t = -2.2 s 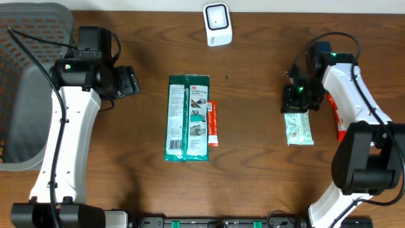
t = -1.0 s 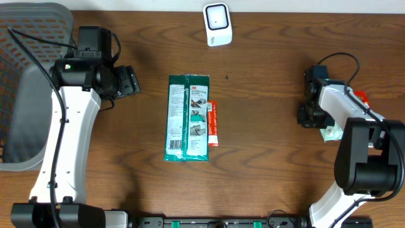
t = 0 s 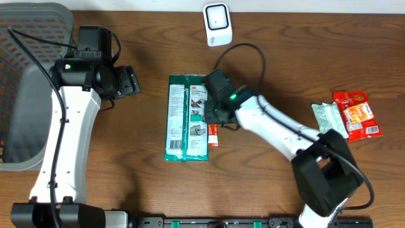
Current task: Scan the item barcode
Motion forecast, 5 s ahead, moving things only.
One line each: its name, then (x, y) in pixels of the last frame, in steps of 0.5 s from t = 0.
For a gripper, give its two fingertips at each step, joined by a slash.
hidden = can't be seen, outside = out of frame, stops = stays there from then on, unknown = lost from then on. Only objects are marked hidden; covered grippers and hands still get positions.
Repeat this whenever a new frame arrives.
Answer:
red Nescafe stick sachet: (213, 124) (215, 123) (227, 119) (238, 115) (237, 114) (236, 114) (236, 114) (237, 113) (235, 115) (230, 118) (227, 118)
robot's right gripper: (209, 116)/(220, 116) (210, 127)/(217, 126) (229, 126)/(239, 124) (243, 124)/(255, 121) (243, 125)/(253, 121) (238, 122)/(253, 115) (241, 120)/(247, 117) (240, 120)/(243, 118) (238, 122)/(243, 119) (240, 122)/(240, 122) (229, 123)/(229, 123)

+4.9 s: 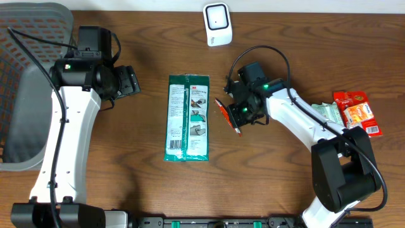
red Nescafe stick sachet: (228, 117) (225, 122) (223, 125) (225, 124) (225, 123) (225, 107) (226, 95) (232, 91) (238, 85) (239, 74) (240, 73)
robot's left gripper: (108, 80)/(136, 72) (108, 80)/(136, 72) (107, 80)/(136, 72) (108, 80)/(136, 72) (107, 80)/(136, 72) (108, 80)/(136, 72) (108, 75)/(136, 68) (179, 66)/(201, 66) (237, 60)/(253, 76) (249, 63)/(259, 77) (252, 66)/(254, 69)
robot's right gripper: (230, 121)/(230, 121) (232, 130)/(238, 128) (219, 139)/(227, 135) (224, 132)/(229, 130) (227, 131)/(227, 131) (221, 113)/(221, 113) (229, 102)/(229, 102) (233, 99)/(233, 99) (240, 96)/(240, 96) (240, 85)/(240, 85) (240, 85)/(240, 85)

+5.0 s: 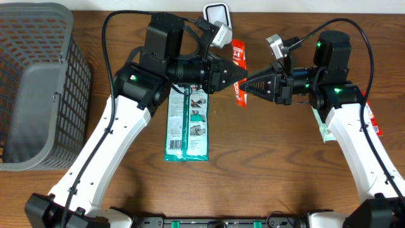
red Nescafe stick sachet: (240, 73) (234, 68) (234, 68) (234, 66) (233, 62) (232, 61) (230, 60) (229, 60) (228, 58) stops
robot's left gripper: (252, 66)/(254, 68) (246, 59)/(248, 61) (244, 60)/(249, 63) (246, 65)/(255, 70) (238, 60)/(249, 64) (239, 56)/(252, 61) (236, 55)/(248, 59) (236, 53)/(247, 57) (234, 50)/(244, 54) stops
robot's right gripper: (240, 86)/(240, 85) (239, 92)/(239, 90) (237, 92)/(237, 92) (236, 89)/(236, 89) (236, 83)/(236, 83) (230, 84)/(230, 84) (230, 82)/(230, 82) (227, 84)/(227, 84) (228, 79)/(228, 79) stops

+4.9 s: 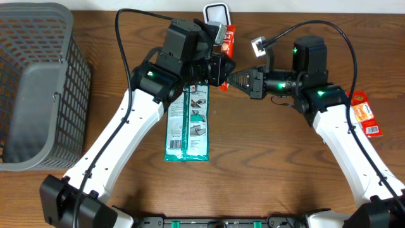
red Nescafe stick sachet: (226, 58) (227, 60) (194, 44) (204, 27) hidden hidden hidden (227, 73) (257, 71) (271, 77) (295, 85)
robot's left gripper: (235, 53)/(243, 56) (238, 56)/(239, 56) (205, 39)/(206, 40) (215, 18)/(216, 19) (219, 16)/(220, 17) (203, 12)/(204, 13) (212, 26)/(213, 27) (235, 70)/(237, 70) (268, 70)/(269, 70) (283, 77)/(284, 77) (284, 76)/(287, 77)
robot's right gripper: (226, 79)/(226, 79) (227, 78)/(230, 76) (254, 103)/(263, 105) (257, 119)/(286, 122) (258, 119)/(287, 122) (258, 119)/(287, 122) (258, 119)/(287, 122) (256, 117)/(272, 118) (257, 101)/(260, 98) (258, 99)/(258, 96) (259, 96)/(259, 96)

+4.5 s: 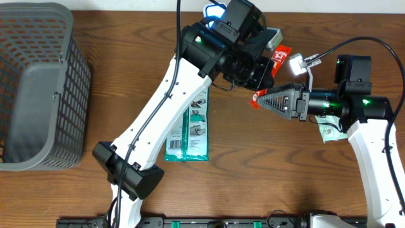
red Nescafe stick sachet: (271, 77) (295, 85) (319, 94) (349, 105) (333, 118) (330, 119) stops
green 3M package: (187, 118) (187, 118) (187, 118) (187, 118) (187, 118) (187, 118) (187, 118) (187, 118) (186, 117) (186, 117) (196, 119)
robot's left gripper: (283, 77)/(284, 77) (284, 76)/(287, 77) (252, 62)/(276, 70) (217, 64)/(243, 72) (216, 64)/(242, 71) (202, 66)/(228, 75) (158, 80)/(183, 84) (157, 96)/(178, 95) (158, 113)/(174, 112) (165, 110)/(171, 110) (182, 117)/(189, 117)
robot's right gripper: (258, 99)/(258, 96) (259, 96)/(259, 96) (272, 100)/(272, 100) (344, 122)/(344, 122) (332, 131)/(347, 135) (294, 118)/(321, 123) (227, 119)/(251, 117) (218, 118)/(242, 116) (215, 118)/(237, 116) (214, 121)/(233, 122) (205, 132)/(220, 134)

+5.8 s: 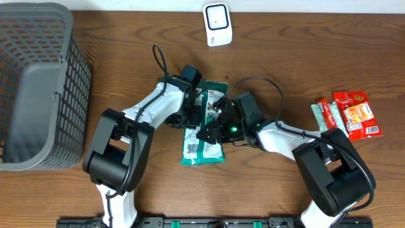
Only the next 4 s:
green 3M package: (204, 122) (204, 123) (207, 126) (212, 127) stops
robot's left gripper: (194, 120)/(201, 121) (190, 119)/(206, 120) (174, 107)/(192, 109) (189, 112)/(192, 113) (198, 141)/(199, 141) (192, 144)/(192, 144) (198, 138)/(199, 138) (221, 151)/(222, 151) (219, 158)/(219, 158)
robot's right gripper: (196, 138)/(206, 137) (201, 139)/(202, 139) (205, 143)/(205, 143) (214, 142)/(217, 142) stops

